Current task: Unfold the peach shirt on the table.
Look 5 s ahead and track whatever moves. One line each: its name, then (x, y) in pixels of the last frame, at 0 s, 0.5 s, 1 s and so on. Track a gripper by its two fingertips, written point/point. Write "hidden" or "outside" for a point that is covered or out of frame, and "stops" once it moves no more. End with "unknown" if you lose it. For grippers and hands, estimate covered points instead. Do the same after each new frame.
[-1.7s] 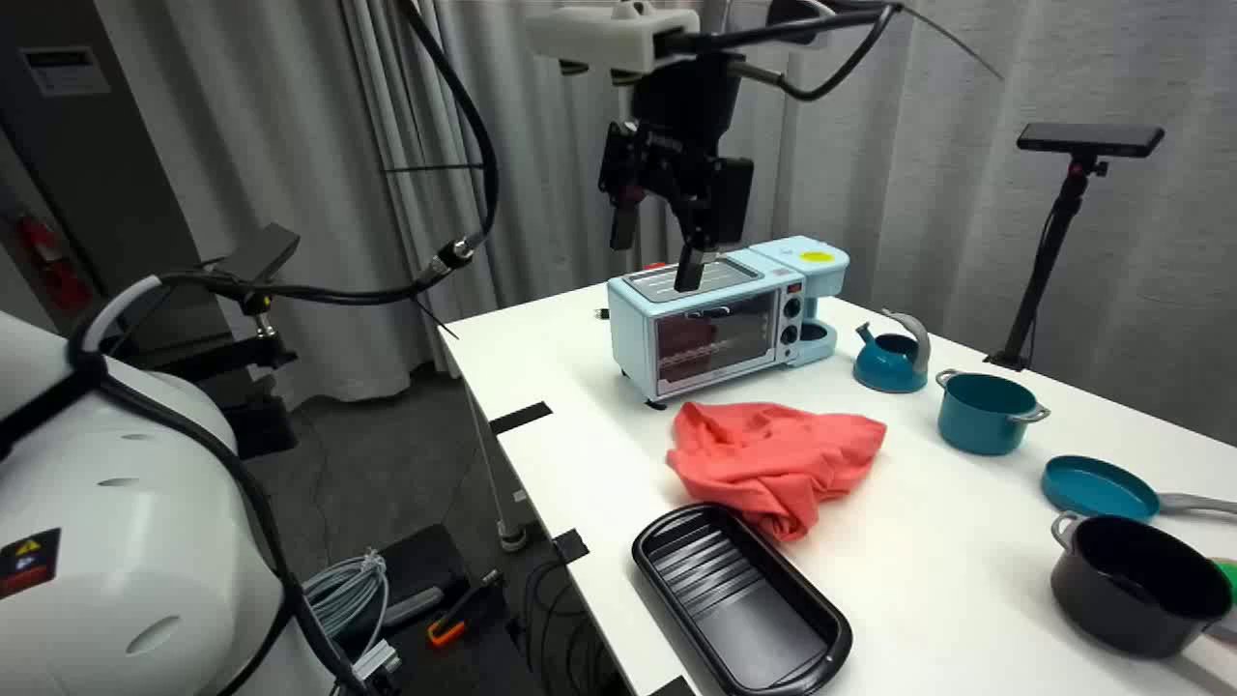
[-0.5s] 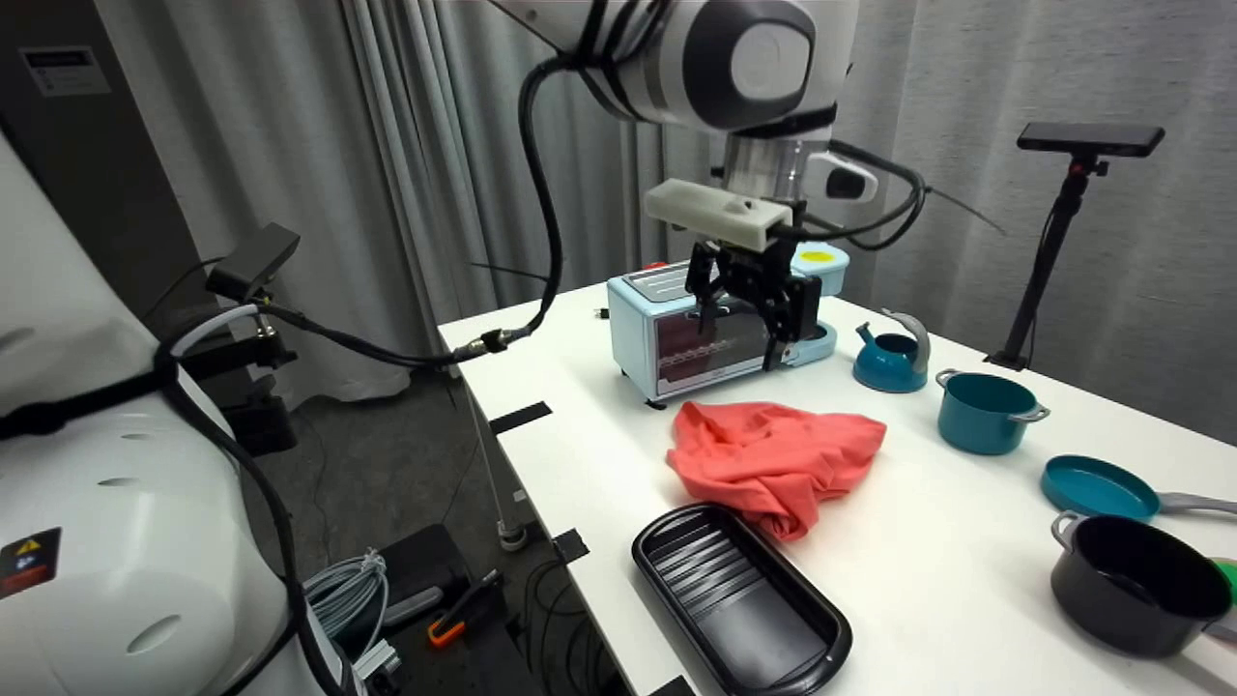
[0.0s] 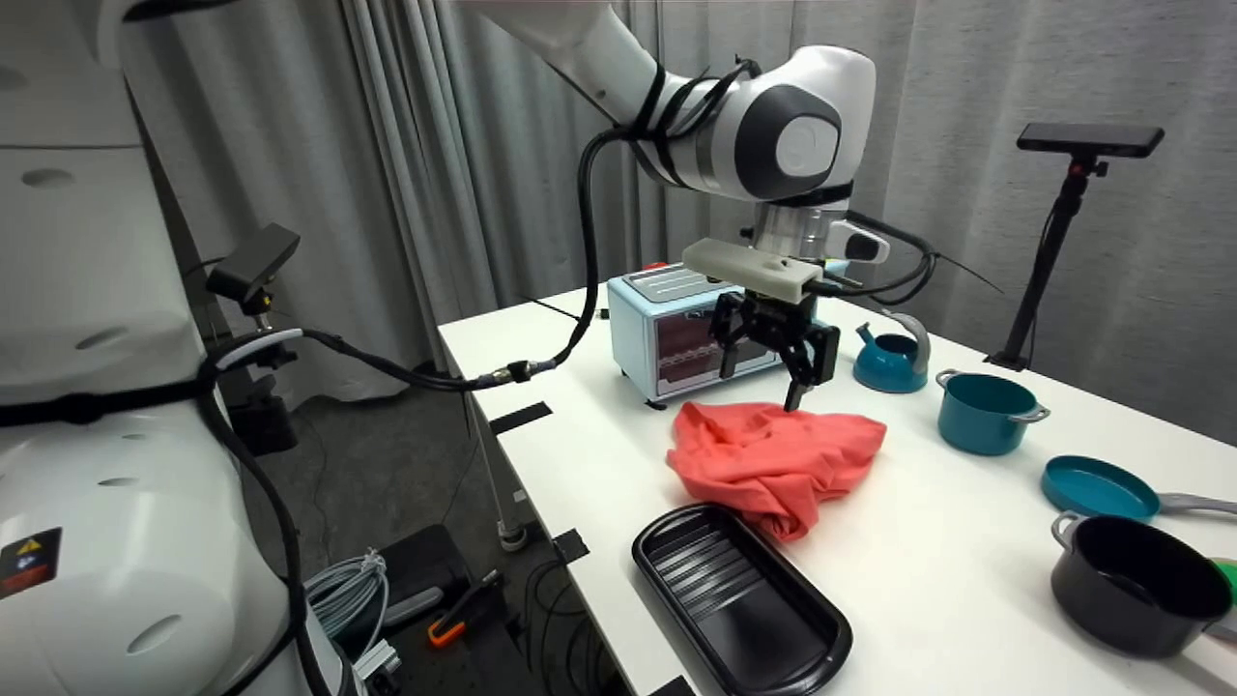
peach shirt: (773, 458) (773, 458) (774, 459) (775, 460) (775, 460) (775, 460) (781, 461) (812, 478) (870, 538) stops
gripper: (790, 409)/(730, 379) (756, 437)/(701, 410) (725, 481)/(672, 456) (713, 490)/(684, 477) (708, 482)/(707, 482) (725, 476)/(724, 476) (805, 418)/(804, 418) (975, 489)/(974, 489) (1033, 658)/(1016, 648) (966, 523)/(910, 497) (930, 406)/(868, 379)

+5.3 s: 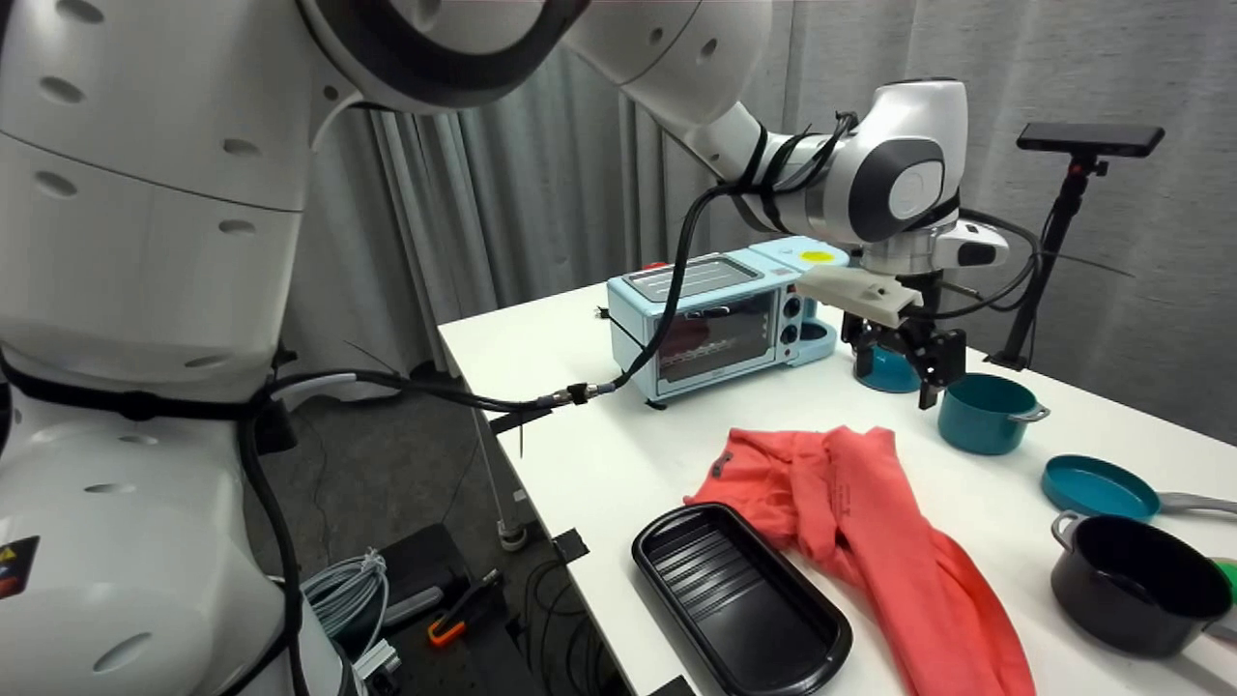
peach shirt: (879, 545) (879, 545) (879, 545) (879, 545) (886, 540) (893, 535) (900, 536) stops
gripper: (926, 406)/(868, 378) (922, 428)/(865, 398) (903, 472)/(852, 438) (882, 480)/(853, 459) (874, 462)/(872, 460) (938, 431)/(936, 429) (1041, 405)/(1037, 404) (1061, 415)/(1019, 402) (927, 434)/(874, 412) (863, 462)/(813, 437) (835, 468)/(812, 456)

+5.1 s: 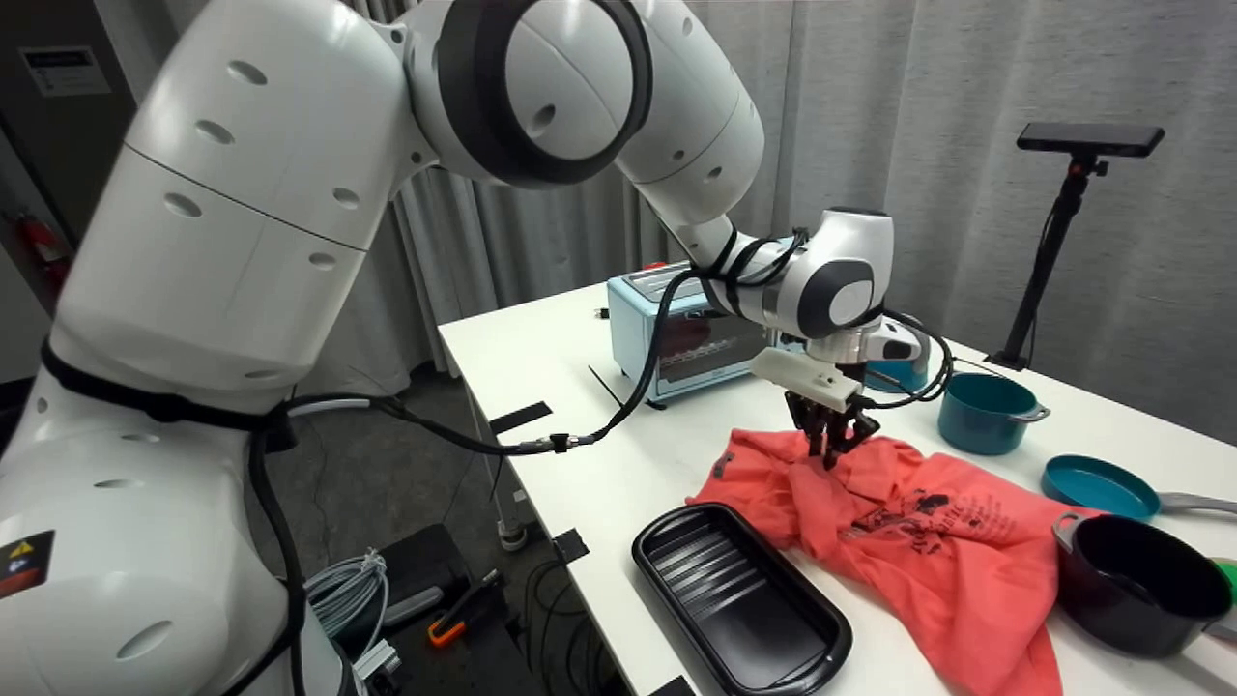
gripper: (830, 467)/(815, 459) (832, 449)/(830, 448) (829, 412)/(827, 411) (807, 489)/(784, 475) (782, 534)/(731, 500) (816, 451)/(757, 428) (801, 466)/(744, 443) (789, 506)/(738, 482) (767, 495)/(744, 485) (767, 475)/(765, 474) (802, 404)/(801, 403)

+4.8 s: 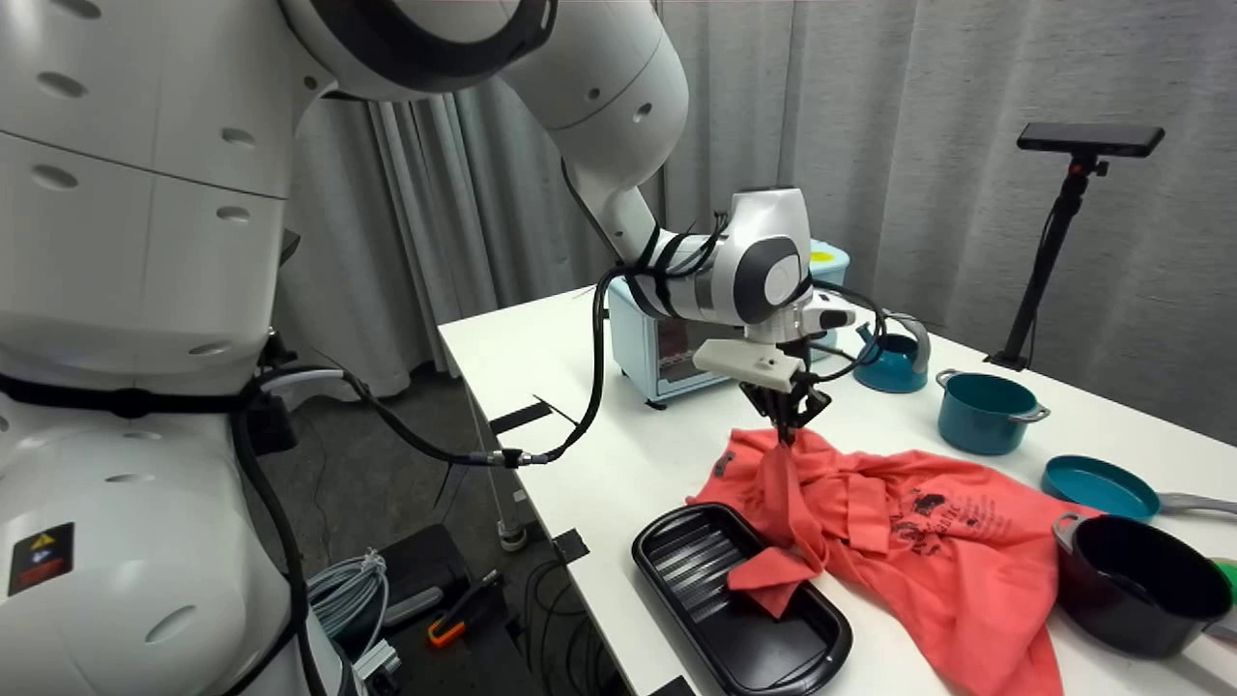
gripper: (787, 444)/(786, 444) (822, 347)/(821, 347) (888, 308)/(870, 304) (875, 347)/(831, 334) (846, 411)/(795, 389) (819, 446)/(767, 422) (812, 430)/(763, 409) (785, 445)/(763, 435) (774, 440)/(770, 438) (771, 442)/(751, 432) (808, 420)/(761, 397)

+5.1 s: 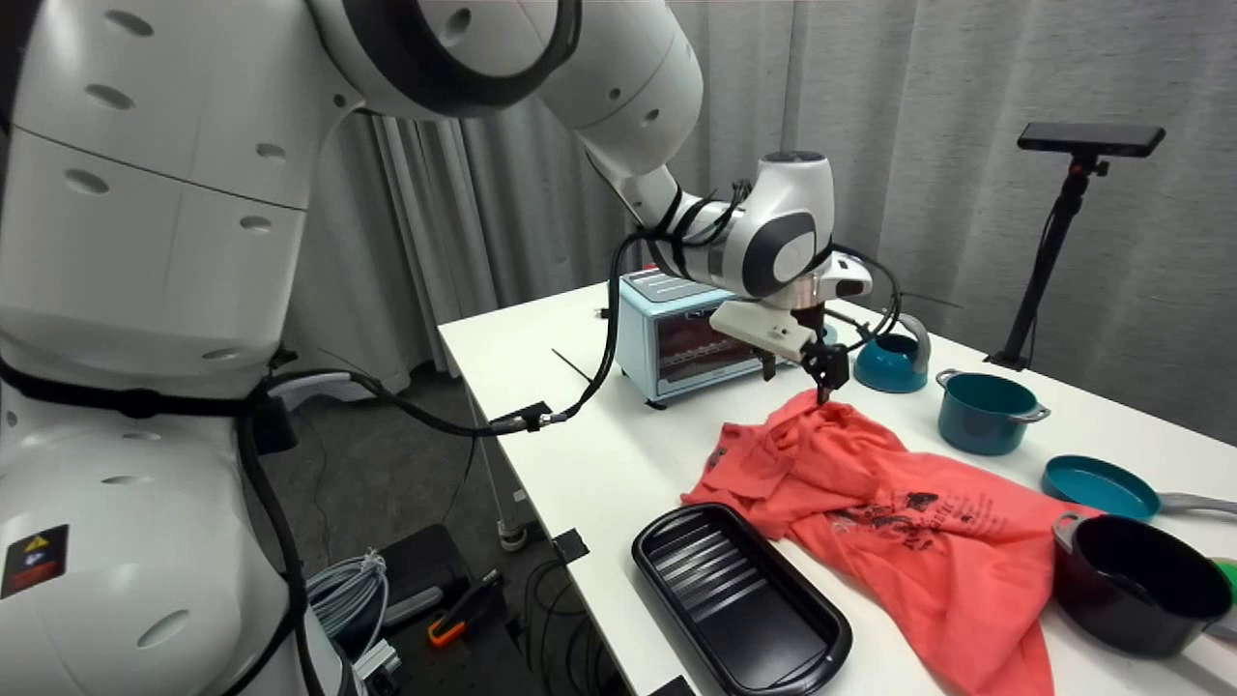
gripper: (820, 402)/(771, 380) (844, 397)/(791, 375) (869, 465)/(816, 434) (870, 496)/(820, 462) (846, 484)/(821, 466) (838, 463)/(835, 461) (819, 430)/(816, 428) (812, 441)/(809, 439) (947, 493)/(940, 488) (1038, 540)/(955, 485) (1037, 392)/(922, 353)

